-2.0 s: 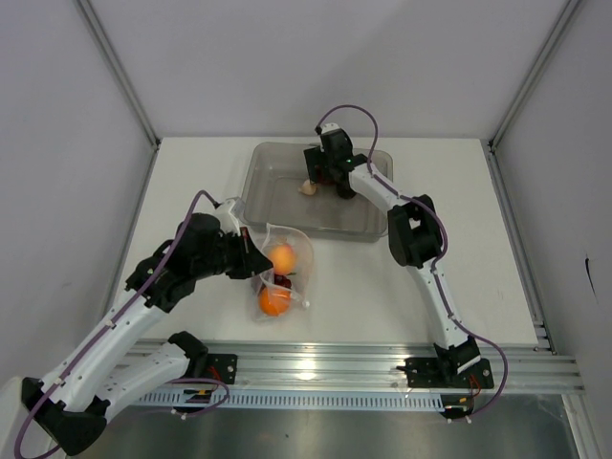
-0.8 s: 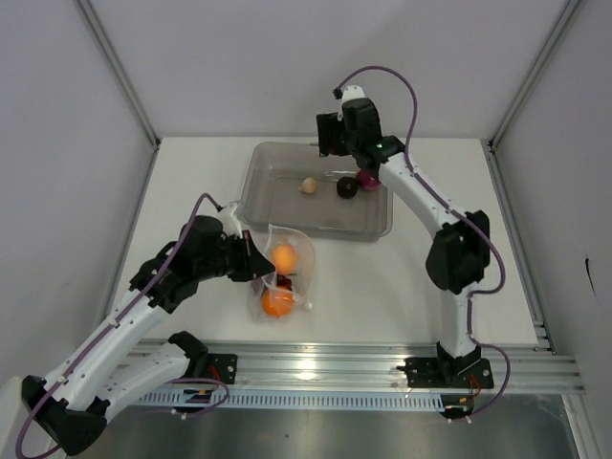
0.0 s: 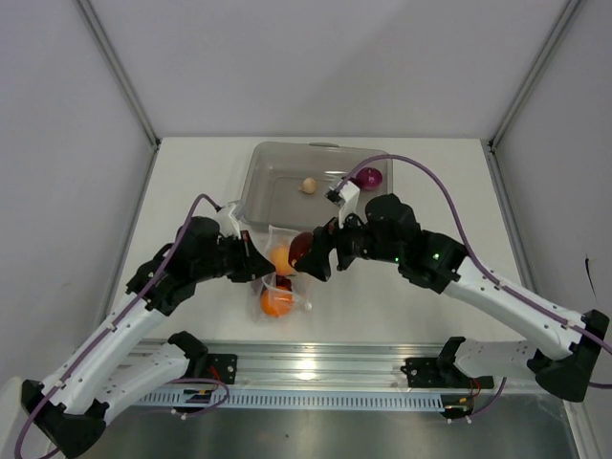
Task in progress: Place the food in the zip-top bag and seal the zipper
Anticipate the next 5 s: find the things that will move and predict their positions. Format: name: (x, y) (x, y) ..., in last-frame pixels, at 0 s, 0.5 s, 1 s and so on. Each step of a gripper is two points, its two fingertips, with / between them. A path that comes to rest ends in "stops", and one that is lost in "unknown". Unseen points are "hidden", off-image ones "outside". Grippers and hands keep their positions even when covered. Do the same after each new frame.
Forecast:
dark red apple: (303, 249) (289, 264) (295, 285) stops
black round fruit: (347, 187) (347, 187) (347, 187) hidden (347, 187) (347, 187) (347, 187) (344, 187) (343, 183) (339, 197) (322, 243)
dark red grapes: (282, 284) (282, 285) hidden hidden hidden (271, 290) stops
robot's right gripper: (297, 264)/(317, 243) (282, 274)/(302, 257) (281, 261)/(305, 243) (330, 195)/(363, 190) (341, 178)/(373, 176) (336, 184)/(365, 183) (335, 186)/(362, 187) (336, 189)/(356, 189) (336, 182)/(354, 183) (329, 190)/(348, 187) (318, 251)/(333, 239)

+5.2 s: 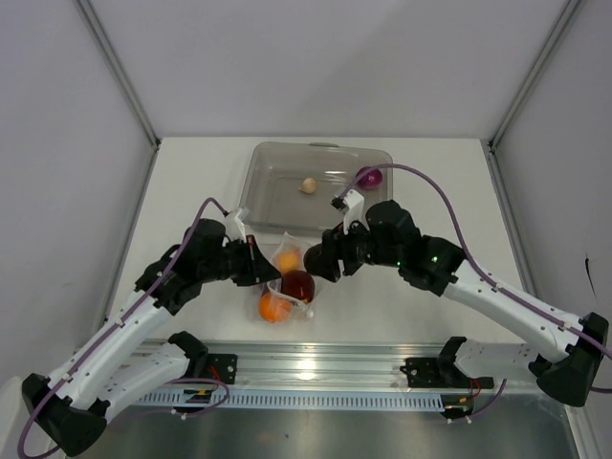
black round fruit: (317, 259) (302, 263) (287, 267) (275, 277) (272, 285) stops
garlic bulb: (309, 186) (309, 186) (309, 186) (309, 186) (309, 186) (309, 186) (309, 186) (309, 186) (311, 185) (322, 184) (332, 211)
robot's right gripper: (309, 267)/(324, 255) (290, 273)/(305, 263) (275, 260)/(300, 245) (304, 212)/(333, 202) (312, 161)/(343, 159) (305, 176)/(332, 177) (301, 184)/(326, 185) (301, 183)/(318, 185) (305, 182)/(315, 182) (315, 180)/(326, 180) (334, 205)/(345, 203)

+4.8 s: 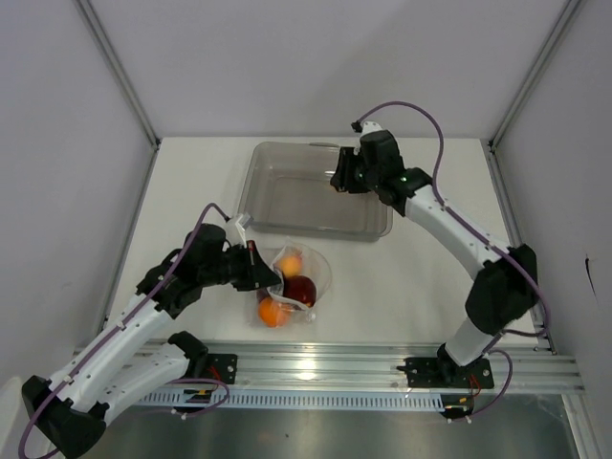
garlic bulb: (338, 185) (321, 254) (309, 267) stops
robot's right gripper: (333, 182)/(344, 182) (317, 250)/(327, 245) (294, 273)/(315, 261) (298, 234)/(329, 222) (349, 179)/(382, 178) (350, 174)/(379, 170) (355, 177)/(381, 168) (355, 181)/(379, 171) (360, 180)/(379, 172) (356, 180)/(375, 173) (326, 181)/(349, 173)

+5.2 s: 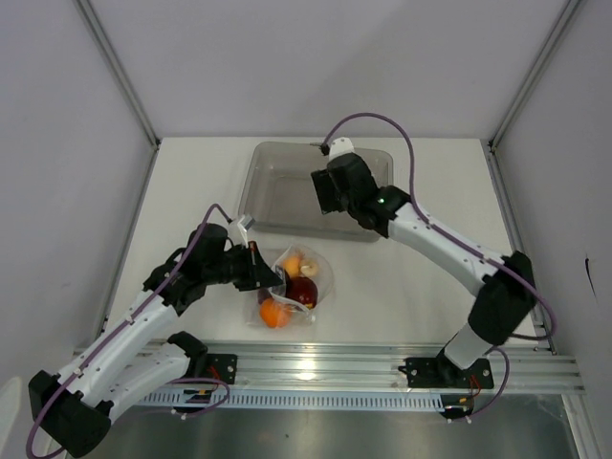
clear zip-top bag: (293, 285) (292, 285) (291, 286) (291, 286) (291, 286) (291, 286) (297, 279) (306, 274) (307, 282) (301, 276) (300, 278)
dark red apple: (302, 293) (302, 293) (301, 294) (301, 295) (301, 295) (301, 295) (309, 287) (319, 281) (317, 289) (312, 285) (308, 289)
black round fruit: (278, 282) (278, 283) (277, 284) (276, 284) (276, 284) (276, 284) (283, 281) (293, 281) (294, 286) (287, 281) (285, 286)
purple onion: hidden hidden (301, 273) (299, 272) (299, 272) (299, 272) (299, 266) (299, 263) (297, 268) (294, 259) (295, 261)
orange: (275, 312) (275, 312) (275, 312) (275, 312) (275, 312) (274, 313) (288, 309) (308, 308) (308, 312) (299, 305) (294, 316)
yellow-orange peach: (293, 266) (292, 266) (292, 266) (292, 266) (292, 266) (292, 266) (299, 259) (309, 253) (306, 259) stops
robot's left gripper: (281, 281)/(281, 281) (281, 281)/(281, 281) (281, 281)/(281, 281) (281, 281)/(281, 281) (281, 281)/(281, 281) (281, 281)/(281, 281) (280, 280)/(280, 280) (281, 272)/(281, 272) (282, 264)/(282, 264) (287, 279)/(287, 279) (287, 270)/(287, 270)
robot's right gripper: (325, 196)/(349, 188) (310, 254)/(328, 243) (295, 278)/(312, 268) (289, 264)/(314, 250) (321, 271)/(346, 263) (321, 279)/(332, 276) (323, 279)/(323, 279) (320, 252)/(320, 252) (314, 248)/(314, 248) (316, 270)/(316, 270) (311, 262)/(311, 262)

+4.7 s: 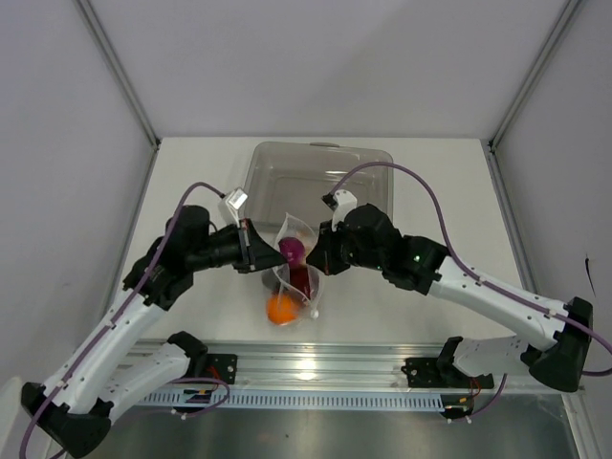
clear zip-top bag: (292, 271) (308, 286) (308, 290) (307, 290) (308, 290) (308, 290) (306, 290) (305, 290) (306, 290) (309, 291) (339, 297)
dark red apple: (303, 280) (312, 297) (311, 300) (310, 300) (310, 301) (311, 301) (309, 301) (308, 300) hidden hidden (356, 307)
black round fruit: (274, 279) (296, 292) (294, 295) (292, 295) (293, 295) (294, 295) (292, 295) (291, 296) (290, 296) (291, 297) (322, 309)
garlic bulb: (310, 254) hidden hidden hidden hidden hidden hidden (318, 275) (319, 276) hidden (356, 283)
purple onion: (290, 252) (299, 268) (298, 271) (296, 271) (297, 272) (297, 272) (297, 272) (296, 272) (295, 272) (296, 272) (324, 280)
orange: (282, 309) (306, 322) (303, 325) (300, 325) (301, 325) (301, 325) (300, 326) (300, 326) (300, 327) hidden (354, 341)
yellow-orange peach: (299, 249) (308, 263) (305, 266) (304, 266) (305, 266) (306, 266) (307, 267) (308, 267) (309, 267) (310, 267) hidden
robot's left gripper: (287, 259)/(287, 259) (290, 282)/(290, 282) (291, 282)/(291, 282) (289, 283)/(289, 283) (290, 283)/(295, 284) (290, 283)/(300, 287) (290, 282)/(299, 283) (289, 278)/(299, 277) (289, 278)/(299, 277) (287, 278)/(298, 276) (269, 255)/(281, 267)
robot's right gripper: (308, 259)/(308, 259) (314, 274)/(314, 274) (297, 276)/(304, 275) (303, 276)/(315, 274) (302, 276)/(313, 274) (299, 276)/(307, 275) (304, 290)/(323, 282) (303, 325)/(320, 312) (289, 332)/(307, 319) (314, 320)/(314, 320) (352, 296)/(352, 296)

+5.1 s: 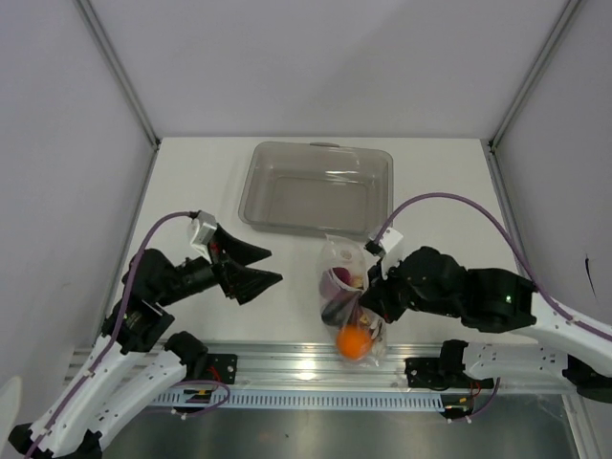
clear zip-top bag: (350, 299) (320, 351) (346, 358) (339, 361) (342, 355) (324, 330) (315, 324) (314, 323) (313, 326) (312, 328) (304, 334)
dark red apple: (356, 307) (332, 353) (354, 358) (350, 363) (355, 352) (338, 323) (328, 316) (327, 315) (325, 319) (324, 319) (320, 323)
black round fruit: (334, 313) (301, 368) (328, 367) (320, 373) (325, 360) (311, 336) (302, 337) (303, 337) (304, 344) (308, 346) (311, 351)
purple onion: (336, 283) (294, 338) (322, 335) (312, 345) (316, 335) (299, 319) (286, 319) (285, 319) (284, 326) (286, 331) (286, 339)
orange: (354, 341) (332, 388) (357, 393) (352, 396) (355, 383) (344, 347) (336, 342) (336, 340) (337, 346) (341, 340) (342, 339)
robot's left gripper: (272, 252)/(282, 273) (321, 274)/(313, 319) (350, 298)/(332, 341) (367, 310)/(349, 349) (355, 329)/(350, 343) (337, 313)/(337, 313) (327, 304)/(327, 304) (325, 302)/(325, 302) (322, 307)/(322, 307) (315, 288)/(328, 314) (348, 271)/(354, 291)
robot's right gripper: (358, 300)/(358, 300) (351, 343)/(351, 343) (359, 353)/(359, 353) (362, 353)/(362, 353) (362, 341)/(362, 341) (350, 317)/(374, 289) (349, 311)/(366, 291) (347, 314)/(355, 299) (345, 304)/(347, 301) (345, 303)/(345, 303) (339, 308)/(339, 308)

